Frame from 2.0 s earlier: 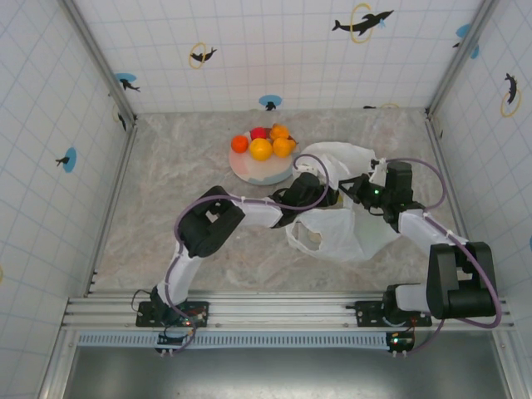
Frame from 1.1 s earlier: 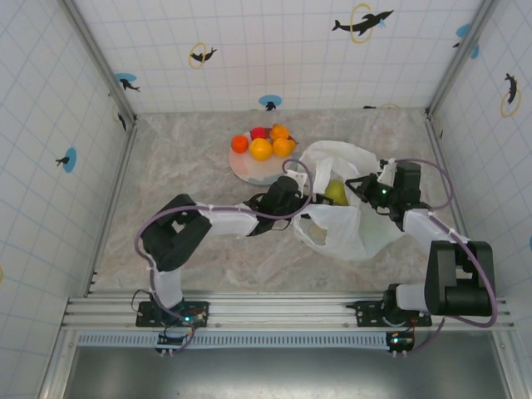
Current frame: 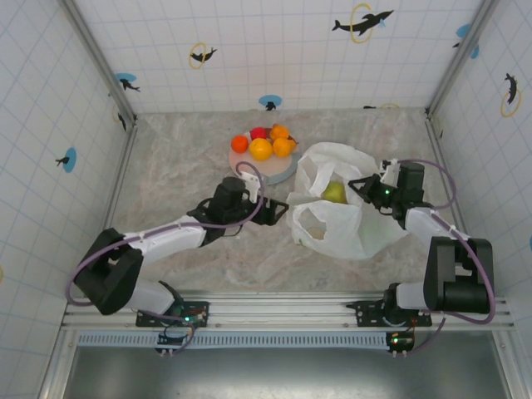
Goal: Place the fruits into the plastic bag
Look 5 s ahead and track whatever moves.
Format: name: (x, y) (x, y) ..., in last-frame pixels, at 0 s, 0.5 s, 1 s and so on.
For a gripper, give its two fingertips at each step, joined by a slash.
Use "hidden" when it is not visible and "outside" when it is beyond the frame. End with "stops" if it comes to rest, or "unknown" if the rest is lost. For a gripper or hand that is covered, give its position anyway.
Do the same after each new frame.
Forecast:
small red-orange tangerine: (239, 144) (239, 144) (239, 144) (240, 144) (240, 145) hidden hidden (278, 208) (308, 202) (328, 200) (333, 202)
robot's left gripper: (268, 201)/(287, 207) (225, 165)/(250, 162) (221, 151)/(244, 145) (225, 145)/(247, 140) (230, 143)/(250, 138) (232, 146)/(246, 143) (223, 158)/(236, 155) (274, 207)/(286, 210) (307, 209)/(318, 212) (320, 196)/(334, 198) (325, 202)/(341, 203)
robot's right gripper: (349, 182)/(349, 182) (349, 182)/(349, 182) (348, 184)/(348, 184) (347, 185)/(347, 185) (348, 185)/(348, 185) (348, 184)/(348, 184) (348, 184)/(348, 184) (349, 183)/(349, 183) (343, 184)/(343, 184) (337, 185)/(337, 185) (338, 182)/(338, 182)

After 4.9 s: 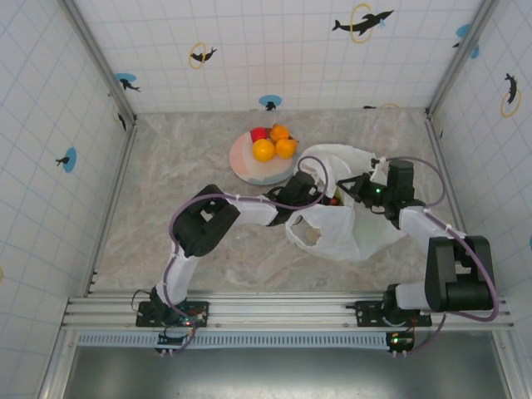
green pear: (337, 192) (338, 190) (338, 190) (338, 190) (337, 190) (337, 190) (347, 188) stops
small red-orange tangerine: (332, 201) (337, 204) (336, 205) (336, 205) (337, 205) (338, 204) (342, 212) hidden hidden hidden hidden
robot's left gripper: (324, 201)/(339, 203) (322, 204)/(341, 209) (304, 207)/(323, 217) (280, 210)/(298, 218) (291, 209)/(302, 211) (307, 208)/(307, 208) (319, 199)/(319, 199) (292, 196)/(302, 198) (255, 172)/(275, 172) (244, 155)/(268, 151) (251, 144)/(273, 139)
robot's right gripper: (338, 182)/(338, 182) (341, 181)/(341, 181) (343, 180)/(343, 180) (343, 182)/(343, 182) (343, 182)/(343, 182) (348, 179)/(348, 179) (366, 167)/(366, 167) (365, 168)/(365, 168) (361, 170)/(361, 170) stops

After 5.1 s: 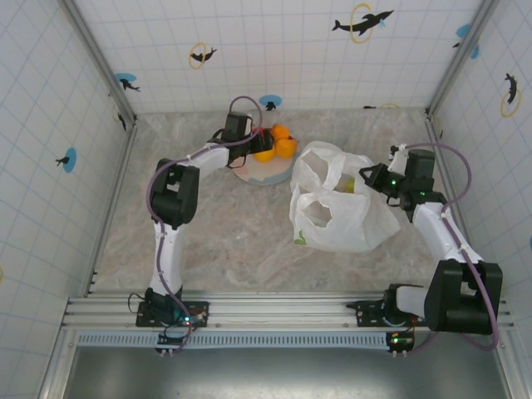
large orange: (263, 150) (264, 150) (254, 168) (282, 173) (309, 179) (329, 179) (332, 177) (327, 187) (324, 195) (323, 197) (322, 198)
robot's left gripper: (252, 145)/(274, 140) (257, 149)/(273, 145) (247, 164)/(263, 160) (274, 195)/(291, 199) (304, 194)/(320, 200) (324, 170)/(339, 176) (328, 166)/(344, 170) (319, 177)/(336, 182) (319, 194)/(335, 199) (315, 187)/(336, 194) (307, 187)/(326, 196)
robot's right gripper: (360, 171)/(360, 171) (360, 172)/(360, 172) (360, 172)/(360, 172) (359, 171)/(359, 171) (359, 173)/(359, 173) (356, 175)/(356, 175) (349, 179)/(349, 179) (348, 175)/(348, 175) (347, 170)/(347, 170) (349, 172)/(349, 172) (357, 172)/(357, 172)

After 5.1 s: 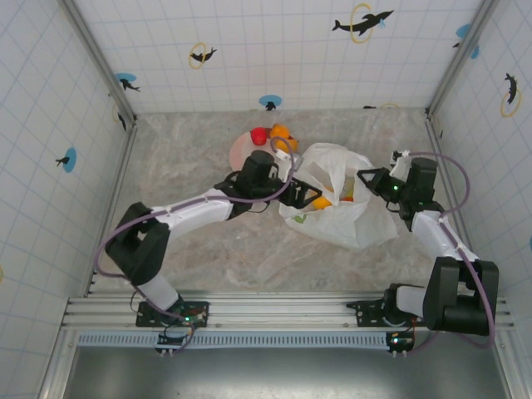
red apple: (258, 136) (258, 136) (258, 136) (258, 136) (258, 135) (256, 136) (259, 155) (283, 195) (301, 191) (319, 187) (328, 194)
robot's left gripper: (302, 185)/(321, 194) (247, 154)/(270, 155) (239, 143)/(264, 139) (244, 138)/(266, 133) (246, 138)/(264, 134) (251, 137)/(264, 134) (246, 141)/(260, 139) (280, 201)/(293, 205) (306, 199)/(318, 203) (324, 185)/(336, 189) (319, 186)/(339, 190)
robot's right gripper: (358, 172)/(358, 172) (357, 173)/(357, 173) (357, 174)/(357, 174) (356, 174)/(356, 174) (358, 175)/(358, 175) (357, 176)/(357, 176) (357, 176)/(357, 176) (357, 176)/(357, 176) (350, 178)/(350, 178) (340, 180)/(340, 180) (348, 174)/(348, 174)

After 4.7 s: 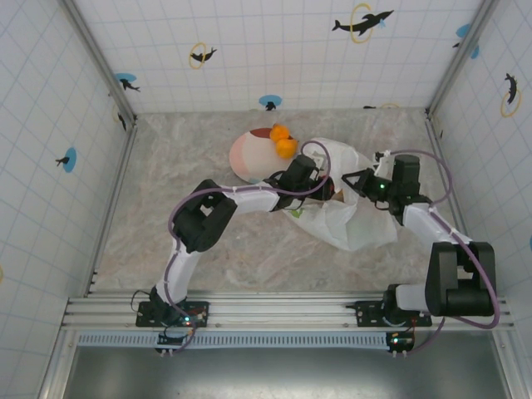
white plastic bag: (343, 199) (343, 197) (341, 196) (341, 195) (343, 188) (345, 185) (336, 190) stops
large orange: hidden (343, 185) (343, 185) (343, 185) (338, 181) (327, 185) stops
red apple: (327, 185) (329, 200) (330, 206) (330, 206) (328, 208) hidden hidden hidden hidden hidden hidden
robot's left gripper: (325, 185)/(339, 188) (316, 186)/(336, 191) (283, 187)/(303, 192) (288, 191)/(302, 192) (311, 190)/(311, 190) (319, 187)/(319, 187) (293, 184)/(309, 186) (266, 168)/(282, 172) (253, 159)/(274, 157) (267, 157)/(288, 154) (276, 150)/(296, 147)
robot's right gripper: (342, 177)/(342, 177) (350, 174)/(350, 174) (355, 173)/(355, 173) (355, 173)/(355, 173) (360, 167)/(360, 167) (377, 156)/(377, 156) (373, 158)/(373, 158) stops

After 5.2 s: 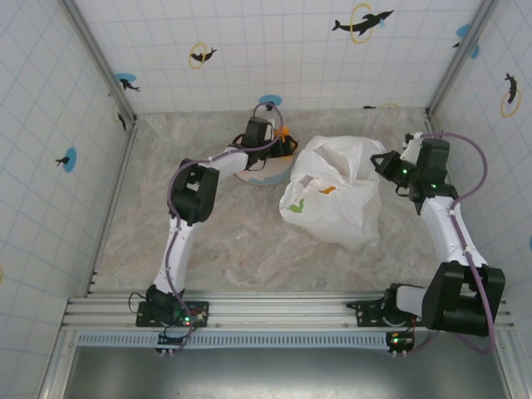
large orange: (327, 188) (327, 188) (326, 188) (325, 188) (322, 187) (318, 189) (314, 191) (313, 192) (312, 192) hidden hidden
yellow-orange pear: (286, 148) (285, 152) (274, 162) (287, 171) (317, 179) (324, 180) (332, 180) stops
robot's left gripper: (278, 149)/(297, 146) (282, 149)/(296, 146) (264, 156)/(277, 154) (286, 190)/(299, 197) (309, 175)/(323, 182) (318, 162)/(334, 167) (325, 182)/(339, 188) (326, 188)/(341, 196) (324, 183)/(343, 194) (310, 168)/(328, 177) (297, 160)/(311, 169)
robot's right gripper: (372, 157)/(372, 157) (371, 157)/(371, 157) (371, 157)/(371, 157) (366, 156)/(366, 156) (363, 157)/(363, 157) (357, 158)/(357, 158) (356, 158)/(356, 158) (357, 157)/(357, 157) (359, 161)/(359, 161) (363, 162)/(363, 162) (364, 162)/(364, 162)

